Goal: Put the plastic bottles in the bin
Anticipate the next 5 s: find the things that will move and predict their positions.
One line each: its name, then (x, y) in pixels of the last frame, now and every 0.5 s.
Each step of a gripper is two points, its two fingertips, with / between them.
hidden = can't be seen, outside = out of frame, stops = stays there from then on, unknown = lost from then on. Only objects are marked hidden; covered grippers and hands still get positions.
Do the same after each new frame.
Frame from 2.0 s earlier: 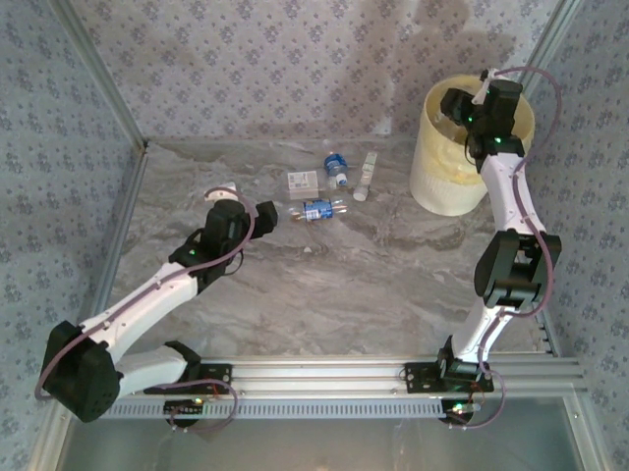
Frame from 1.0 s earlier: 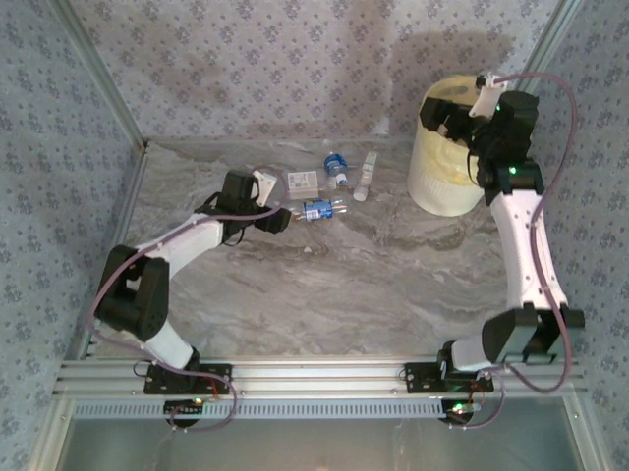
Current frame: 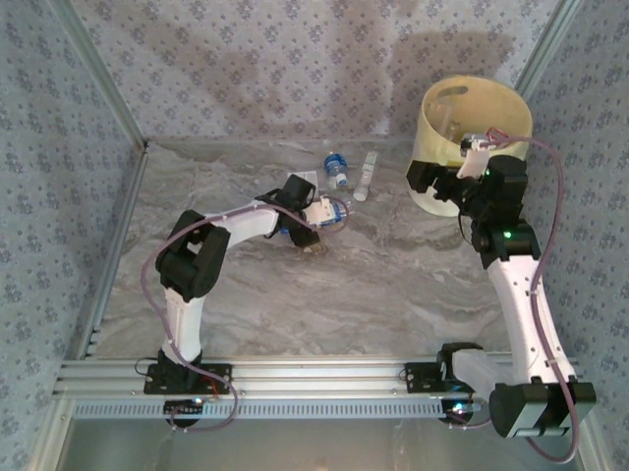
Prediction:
clear bottle with blue cap: (322, 216) (323, 221) (324, 217) (328, 212) (331, 206) (341, 214) (351, 216) (399, 178) (458, 120) (484, 98) (477, 113)
robot's left gripper: (304, 212)/(313, 236) (310, 219)/(317, 236) (301, 227)/(312, 241) (306, 225)/(318, 236) (323, 216)/(334, 226) (331, 225)/(342, 236) (322, 216)/(342, 232) (263, 192)/(294, 199) (242, 197)/(274, 198) (242, 202)/(274, 203) (241, 207)/(273, 207)
robot's right gripper: (413, 162)/(446, 165) (412, 190)/(444, 194) (382, 211)/(413, 212) (364, 211)/(392, 217) (338, 196)/(356, 205) (336, 183)/(348, 192) (345, 187)/(356, 192) (383, 154)/(400, 154) (473, 66)/(496, 72) (488, 67)/(511, 75) (472, 101)/(508, 116)

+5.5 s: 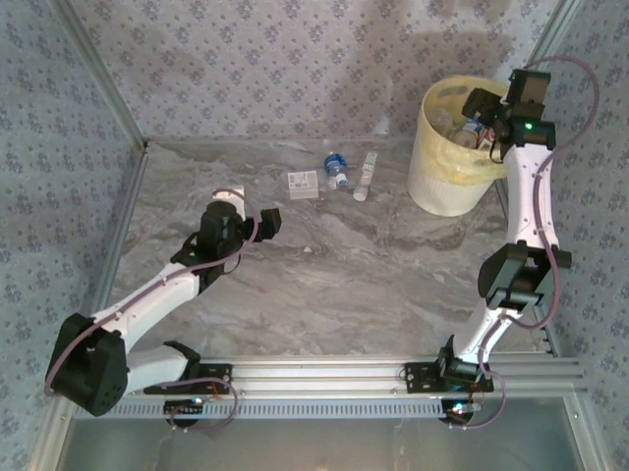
slim clear bottle with white cap: (366, 176) (366, 176) (366, 176) (366, 176) (366, 176) (366, 176) (370, 168) (377, 156) (411, 145) (465, 135) (495, 132)
robot's left gripper: (242, 211)/(274, 210) (245, 208)/(277, 202) (250, 210)/(281, 202) (241, 222)/(272, 212) (229, 230)/(259, 218) (227, 233)/(257, 221) (227, 233)/(257, 220) (229, 232)/(259, 219) (230, 219)/(258, 204) stops
robot's right gripper: (476, 102)/(513, 118) (448, 108)/(486, 120) (377, 160)/(411, 160) (358, 160)/(390, 164) (361, 156)/(388, 163) (363, 160)/(383, 166) (365, 167)/(380, 171) (364, 155)/(381, 158) (390, 119)/(410, 119) (506, 90)/(526, 99) (509, 102)/(527, 111)

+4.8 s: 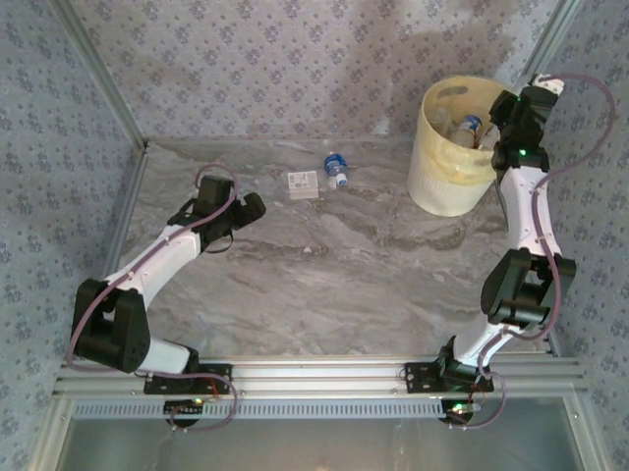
square clear bottle with white label: (307, 184) (307, 184) (307, 184) (307, 184) (307, 184) (307, 184) (315, 192) stops
robot's left gripper: (229, 222)/(257, 206) (228, 223)/(256, 206) (234, 224)/(262, 208) (247, 199)/(275, 187) (266, 169)/(290, 161) (286, 162)/(307, 155) (290, 193)/(310, 187) (298, 193)/(327, 199) (289, 188)/(317, 200) (297, 181)/(324, 195) (302, 184)/(328, 198)
robot's right gripper: (510, 97)/(528, 106) (507, 100)/(540, 117) (485, 100)/(526, 116) (435, 137)/(467, 148) (413, 160)/(442, 167) (410, 163)/(440, 170) (408, 164)/(438, 171) (408, 164)/(438, 171) (410, 168)/(441, 175) stops

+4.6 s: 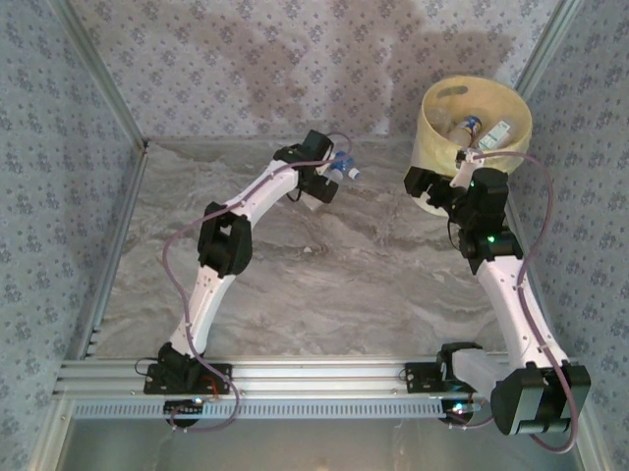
square clear bottle with white label: (318, 190) (319, 191) (323, 200) (322, 208) (321, 215) (319, 223) (320, 222) (320, 222) (319, 221) (321, 211) (327, 195)
robot's left gripper: (299, 180)/(326, 194) (302, 184)/(328, 198) (306, 196)/(331, 207) (295, 219)/(324, 226) (308, 214)/(337, 228) (300, 218)/(328, 232) (299, 217)/(327, 232) (299, 216)/(327, 230) (299, 225)/(326, 240) (299, 227)/(321, 239) (307, 200)/(331, 214)
robot's right gripper: (412, 169)/(443, 177) (413, 170)/(444, 178) (413, 170)/(445, 179) (414, 170)/(446, 178) (414, 170)/(446, 179) (414, 170)/(446, 179) (414, 172)/(446, 180) (414, 172)/(446, 180) (414, 172)/(446, 180) (414, 172)/(446, 180) (378, 177)/(404, 184)

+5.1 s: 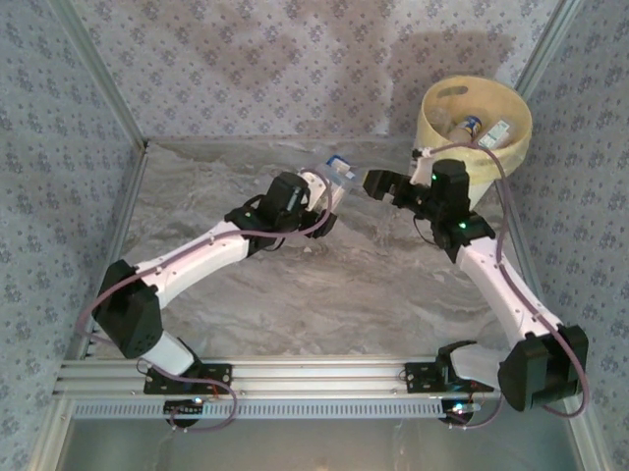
square clear bottle with white label: (329, 191) (331, 185) (333, 187) (384, 153) (435, 119) (479, 100) (496, 98) (477, 99) (468, 109) (472, 110) (474, 109)
robot's left gripper: (306, 199)/(330, 214) (309, 193)/(333, 209) (313, 196)/(336, 211) (313, 191)/(342, 210) (279, 187)/(313, 199) (252, 191)/(287, 193) (245, 191)/(281, 191) (243, 192)/(278, 192) (241, 193)/(277, 193) (237, 202)/(272, 198) (225, 207)/(258, 197)
robot's right gripper: (366, 176)/(392, 182) (333, 172)/(356, 175) (328, 175)/(342, 178) (348, 164)/(362, 168) (426, 114)/(440, 121) (501, 82)/(513, 95) (513, 86)/(524, 101) (486, 78)/(495, 92) (493, 82)/(514, 104) (442, 80)/(477, 93) (360, 127)/(390, 120)

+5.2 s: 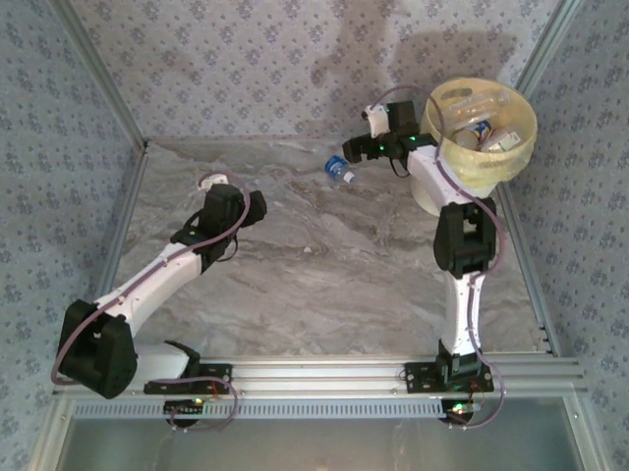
blue-label bottle with white cap: (336, 166) (336, 166) (335, 166) (333, 167) (338, 173) (367, 168) (421, 137) (475, 106) (484, 106) (474, 115) (472, 117)
robot's left gripper: (222, 209)/(254, 197) (214, 213)/(246, 200) (213, 219)/(244, 206) (214, 221)/(245, 209) (216, 222)/(247, 210) (223, 221)/(254, 208) (233, 215)/(262, 202) (231, 210)/(260, 197) (227, 214)/(255, 199) (220, 216)/(249, 201) (219, 216)/(248, 202)
robot's right gripper: (347, 148)/(375, 139) (335, 161)/(360, 151) (322, 182)/(345, 170) (327, 176)/(346, 165) (334, 190)/(348, 179) (349, 202)/(366, 192) (368, 193)/(389, 185) (453, 125)/(478, 127) (468, 113)/(490, 119) (470, 114)/(506, 123) (471, 105)/(506, 113)

